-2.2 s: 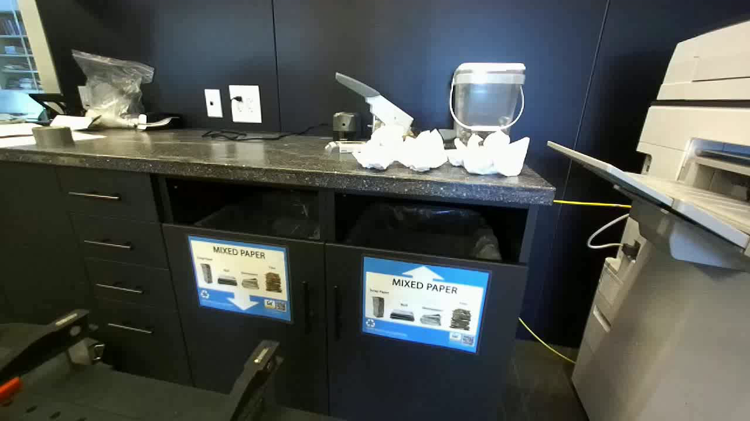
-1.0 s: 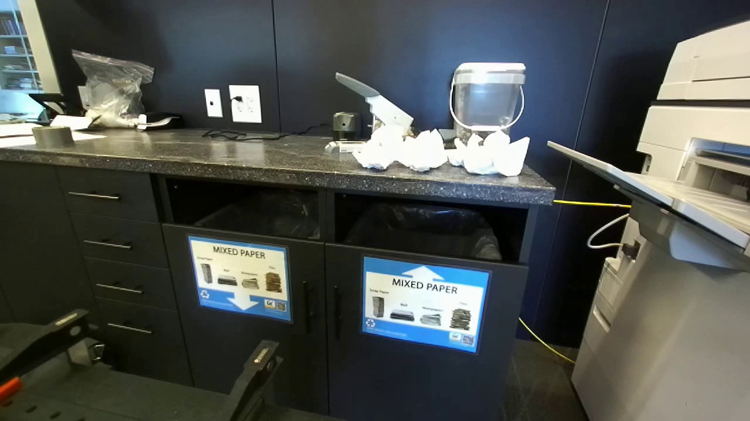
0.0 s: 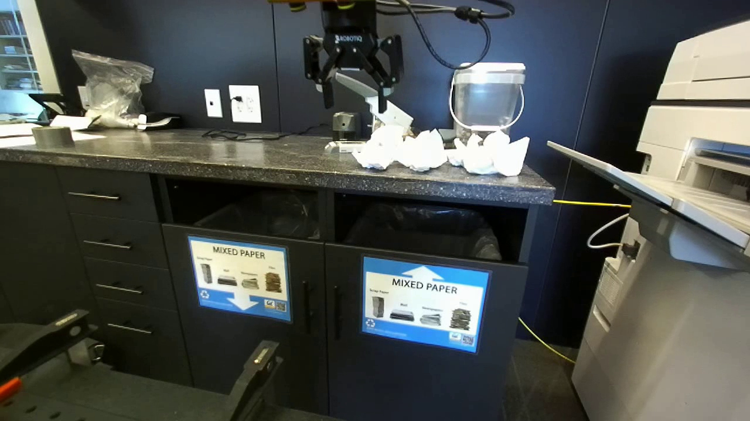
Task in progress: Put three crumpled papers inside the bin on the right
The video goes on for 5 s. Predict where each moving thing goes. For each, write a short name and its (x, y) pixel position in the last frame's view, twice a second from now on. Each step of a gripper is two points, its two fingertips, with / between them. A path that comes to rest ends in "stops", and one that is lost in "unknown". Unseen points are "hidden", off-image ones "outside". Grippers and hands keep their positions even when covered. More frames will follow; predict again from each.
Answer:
crumpled white paper: (374, 153) (374, 153) (373, 153) (371, 152) (370, 152) (366, 153) (366, 153) (363, 151) (355, 150) (343, 152) (338, 166)
gripper: (383, 110)/(333, 107) (395, 140)/(353, 132) (399, 145)/(362, 136) (397, 154)/(363, 143) (391, 160)/(357, 149) (386, 167)/(352, 158) (385, 167)/(351, 160) (376, 166)/(361, 164) (360, 165)/(357, 165) (349, 167)/(346, 167) (350, 174)/(347, 175)

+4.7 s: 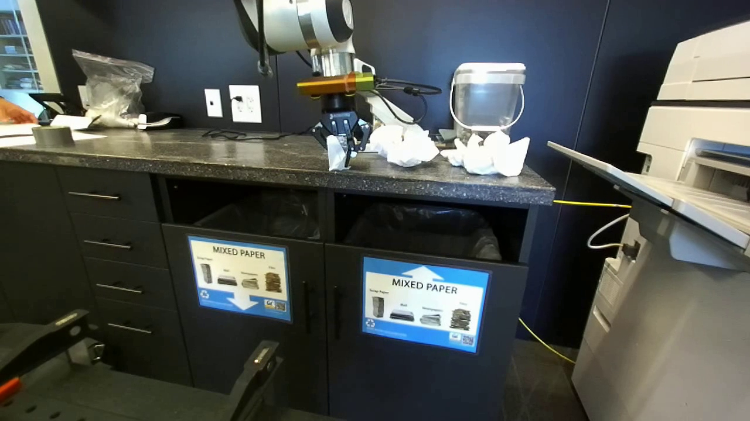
crumpled white paper: (339, 152) (338, 173) (337, 204) (347, 213) (353, 223) (359, 232) hidden hidden hidden hidden hidden
gripper: (349, 168)/(345, 168) (349, 188)/(346, 188) (348, 224)/(344, 225) (359, 227)/(355, 227) (367, 231)/(364, 231) (366, 240)/(363, 240) (379, 247)/(376, 247) (385, 242)/(383, 242) (388, 243)/(386, 243) (395, 248)/(378, 245) (404, 245)/(371, 240)

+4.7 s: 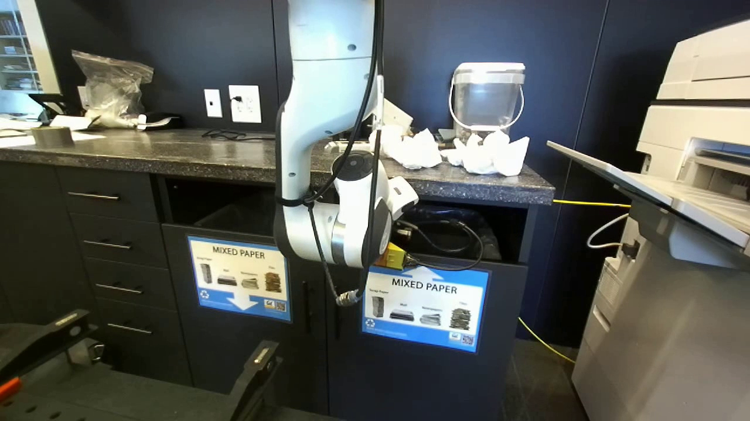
gripper: (398, 247)/(375, 243) (404, 242)/(371, 237) (406, 233)/(372, 229) (400, 240)/(363, 238) (398, 224)/(358, 227) (405, 181)/(363, 187) (432, 135)/(389, 143) (427, 140)/(387, 141) (431, 151)/(393, 149) (431, 167)/(396, 164) (428, 166)/(413, 164)

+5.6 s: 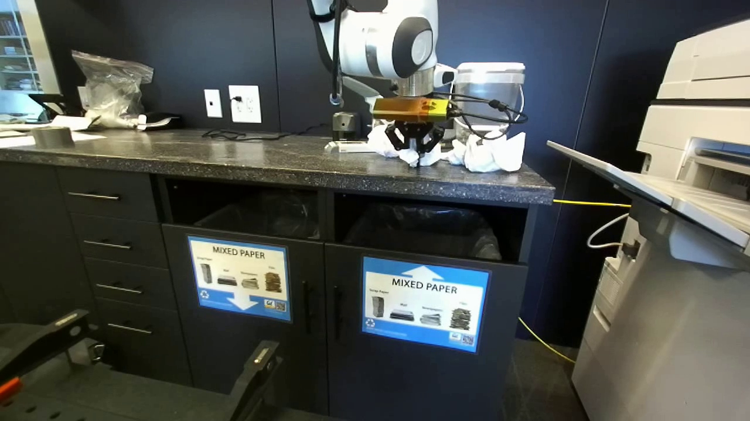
crumpled white paper: (421, 151) (404, 151) (395, 155) (386, 159) (375, 186) (364, 218) (373, 220) (378, 223) (381, 229) hidden hidden
gripper: (418, 165)/(412, 165) (405, 166)/(399, 165) (398, 168)/(392, 169) (389, 173)/(382, 174) (357, 229)/(349, 229) (356, 244)/(348, 244) (373, 233)/(366, 233) (376, 236)/(369, 236) (380, 241)/(374, 241) (384, 242)/(378, 241) (388, 243)/(383, 242)

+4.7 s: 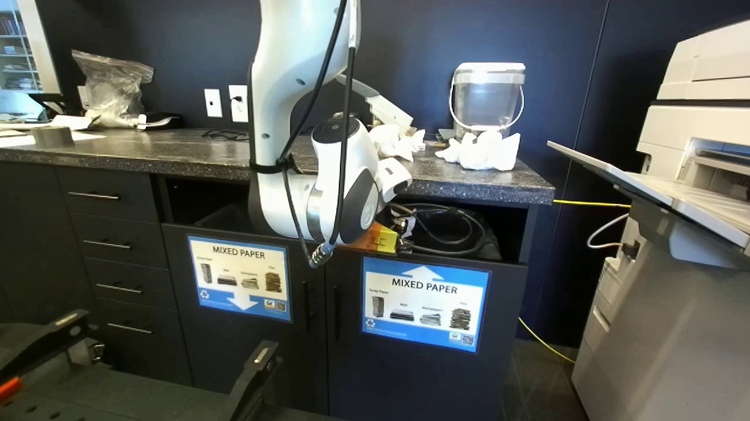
gripper: (386, 242)/(380, 241) (391, 241)/(385, 241) (397, 243)/(386, 241) (407, 246)/(377, 241) (398, 240)/(365, 234) (404, 243)/(370, 239) (408, 232)/(372, 231) (391, 219)/(353, 222) (384, 192)/(342, 200) (399, 127)/(356, 139) (434, 98)/(392, 115)

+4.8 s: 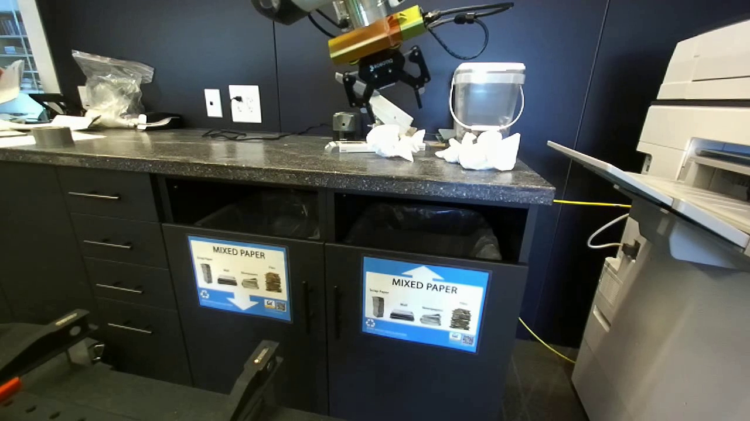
large crumpled white paper: (489, 151) (489, 151) (489, 151) (489, 151) (489, 151) (489, 150) (495, 147) (502, 144) stops
small crumpled white paper: (458, 150) (458, 150) (458, 150) (458, 150) (458, 150) (456, 149) (452, 148) (450, 147) (449, 147) (445, 147) (443, 146)
gripper: (418, 106)/(376, 121) (461, 101)/(418, 115) (474, 141)/(436, 143) (483, 150)/(453, 140) (486, 152)/(466, 133) (486, 155)/(469, 134) (486, 163)/(469, 142) (488, 168)/(476, 155) (483, 166)/(481, 164) (476, 161)/(464, 153) (475, 155)/(451, 140)

